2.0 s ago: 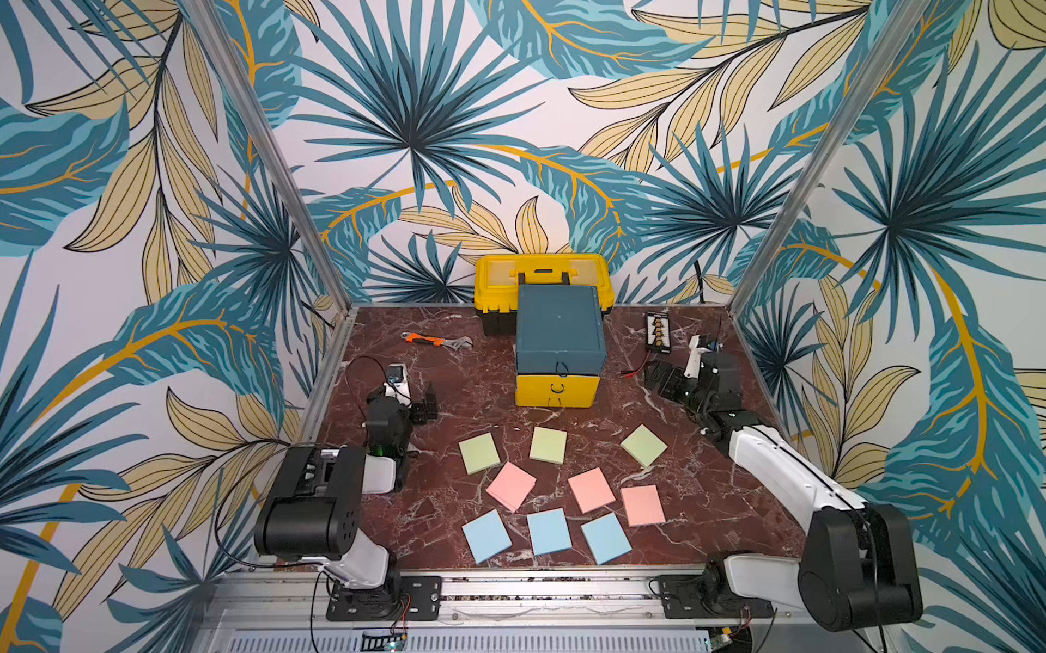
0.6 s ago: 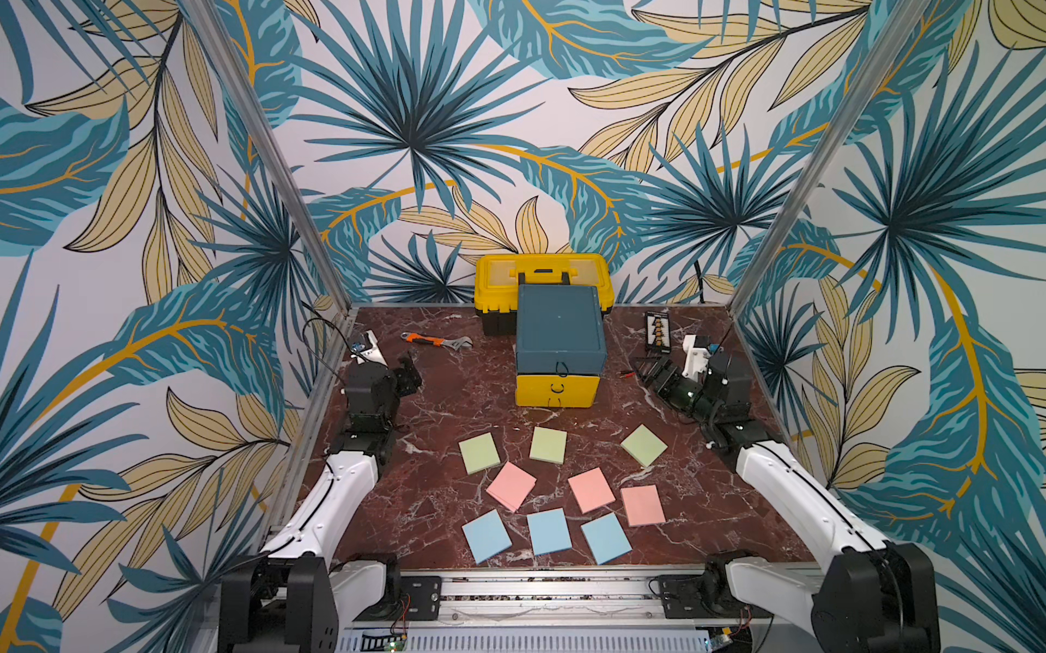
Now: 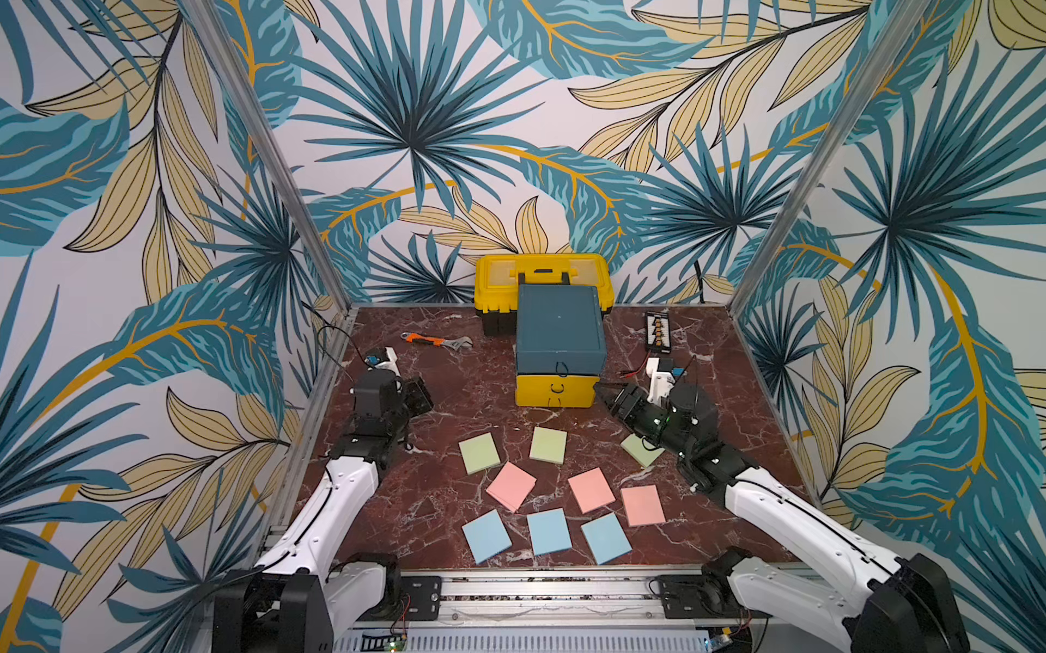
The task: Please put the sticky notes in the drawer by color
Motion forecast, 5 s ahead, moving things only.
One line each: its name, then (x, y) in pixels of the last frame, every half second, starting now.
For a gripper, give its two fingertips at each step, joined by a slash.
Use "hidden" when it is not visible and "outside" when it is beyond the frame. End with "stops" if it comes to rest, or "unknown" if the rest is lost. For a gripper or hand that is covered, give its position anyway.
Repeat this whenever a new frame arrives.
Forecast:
robot's left gripper: (421, 382)/(421, 382) (418, 398)/(447, 385) (420, 393)/(449, 381) (423, 395)/(452, 383) stops
robot's right gripper: (594, 385)/(605, 395) (580, 385)/(597, 399) (565, 380)/(578, 395) (556, 368)/(566, 383) (551, 358)/(560, 373) (550, 357)/(556, 369) (552, 368)/(557, 377) (551, 365)/(556, 374) (549, 363)/(553, 371) stops

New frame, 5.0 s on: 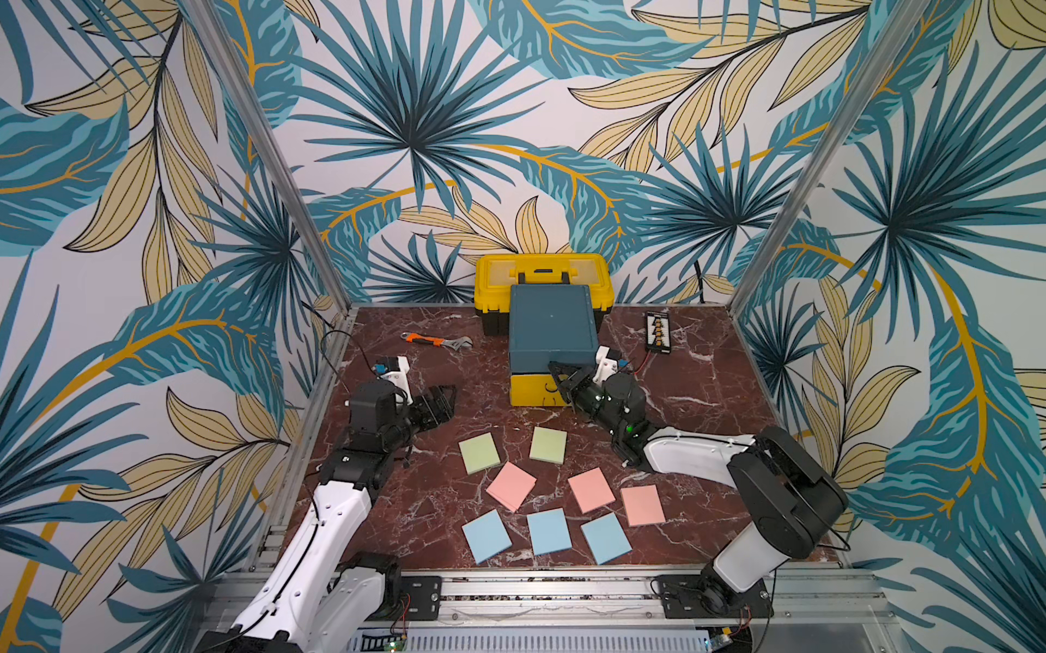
teal top drawer: (552, 362) (553, 368) (554, 373) (556, 378) stops
robot's right gripper: (550, 364)/(551, 366) (554, 372)/(554, 374) (553, 390)/(554, 392) (557, 401)/(558, 403) (556, 417)/(557, 419) (556, 421)/(559, 426) (552, 417)/(568, 432) (628, 426)/(656, 448) (677, 421)/(720, 451) (640, 419)/(676, 446) (633, 421)/(667, 448)

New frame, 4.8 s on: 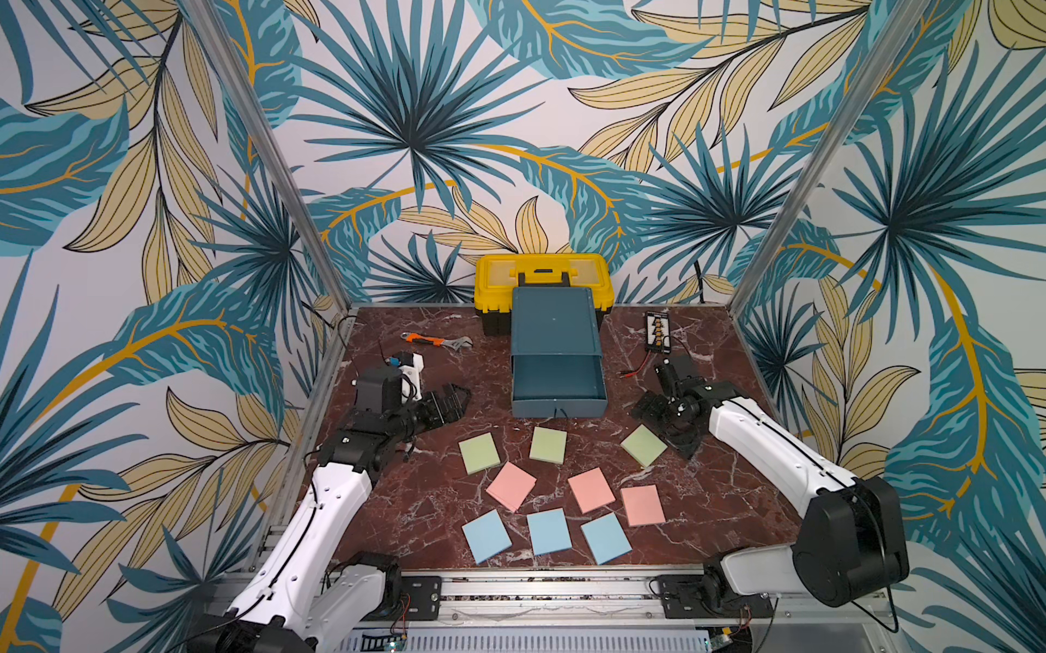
green sticky note pad: (644, 446) (644, 446) (644, 446) (644, 446) (644, 446) (643, 445) (642, 444) (642, 445) (642, 446) (656, 421) (633, 369)
robot's right gripper: (636, 417)/(671, 444) (632, 426)/(665, 453) (633, 434)/(665, 461) (633, 430)/(665, 457) (631, 430)/(663, 456) (629, 426)/(660, 451) (626, 430)/(656, 455) (628, 435)/(654, 456) (630, 436)/(654, 456) (644, 405)/(671, 426) (620, 356)/(652, 370)

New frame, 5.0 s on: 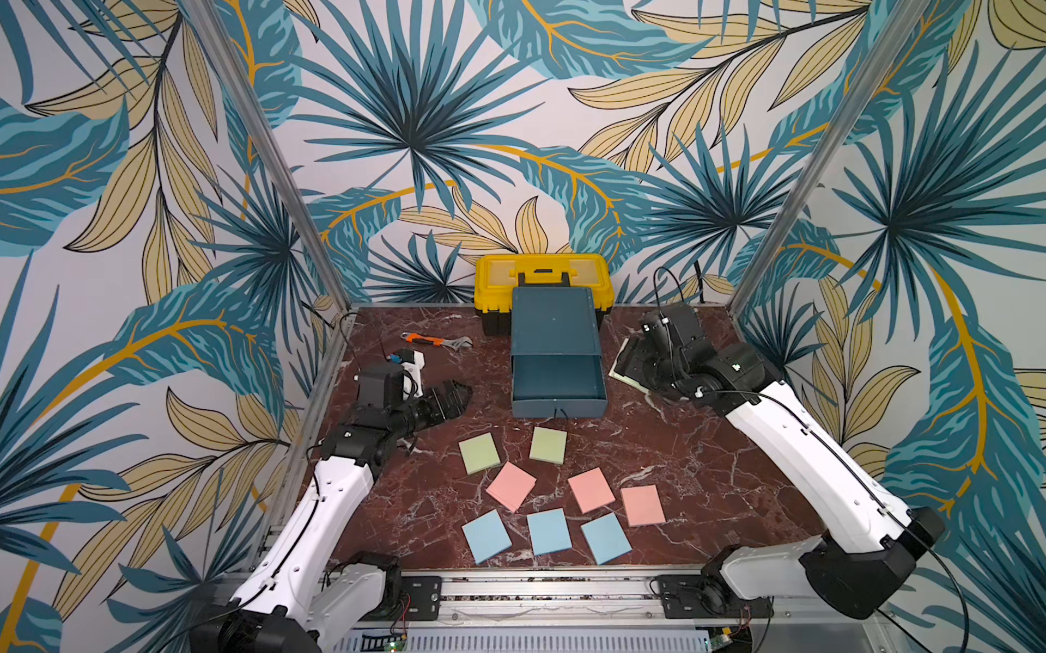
green sticky note pad: (633, 369) (594, 366) (574, 367) (563, 373) stops
robot's right gripper: (620, 356)/(652, 370) (579, 356)/(612, 364) (561, 358)/(594, 363) (551, 366)/(584, 368) (546, 374)/(581, 374) (544, 356)/(585, 355) (580, 392)/(621, 394) (542, 442)/(588, 442) (527, 452)/(570, 455) (523, 457)/(565, 461) (529, 464)/(569, 470)

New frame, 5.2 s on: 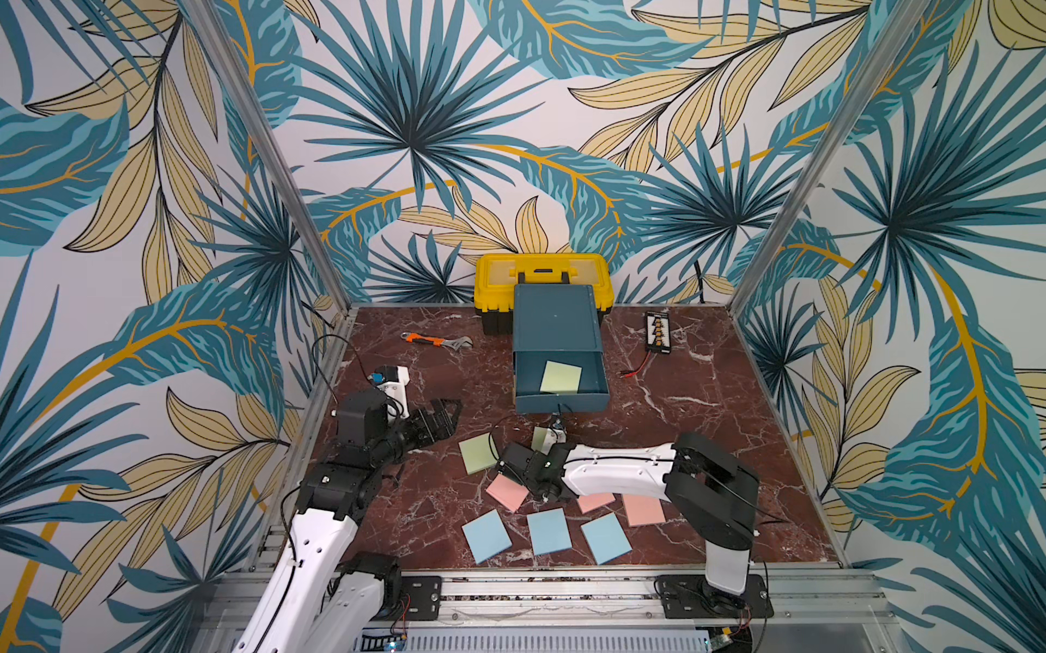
robot's right gripper: (531, 462)/(571, 468) (530, 459)/(570, 464) (525, 454)/(562, 459) (526, 454)/(557, 458) (527, 455)/(555, 459) (534, 468)/(563, 470) (535, 474)/(566, 473) (530, 478)/(569, 476) (521, 480)/(563, 477) (547, 493)/(585, 473) (537, 493)/(570, 467)

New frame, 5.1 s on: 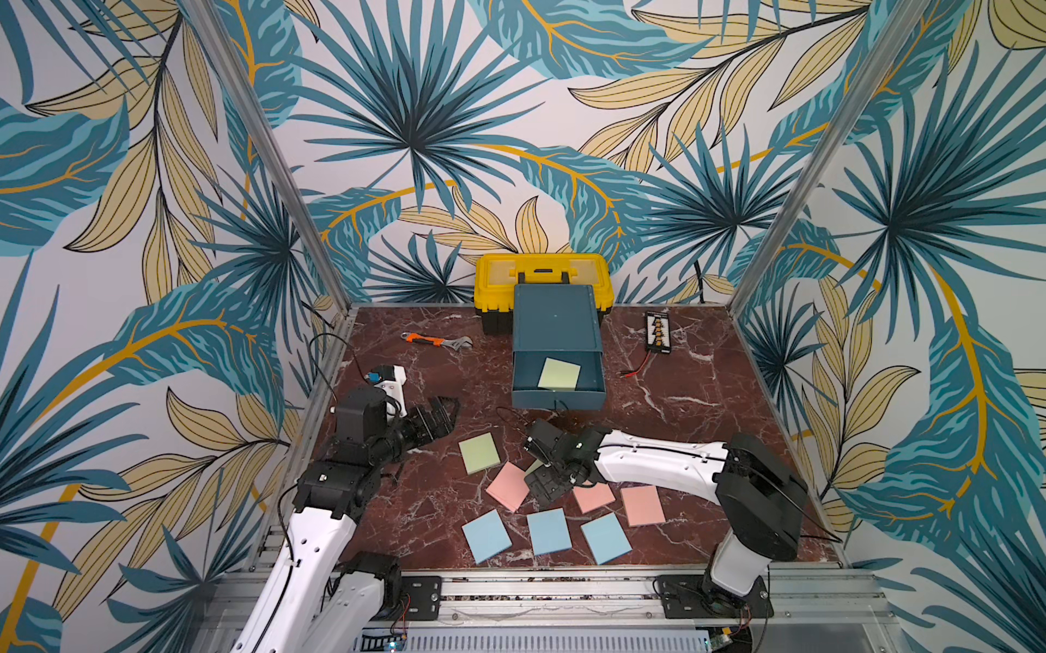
green sticky note pad: (544, 464) (544, 464) hidden hidden hidden (551, 466) (552, 465) (551, 445) (560, 382) (565, 362) (567, 359)
robot's right gripper: (537, 490)/(570, 464) (540, 493)/(570, 467) (537, 482)/(567, 458) (540, 477)/(565, 458) (540, 475)/(562, 459) (545, 480)/(568, 464) (548, 479)/(572, 463) (543, 456)/(566, 440) (552, 384)/(580, 370) (554, 367)/(583, 360) (553, 370)/(582, 365)

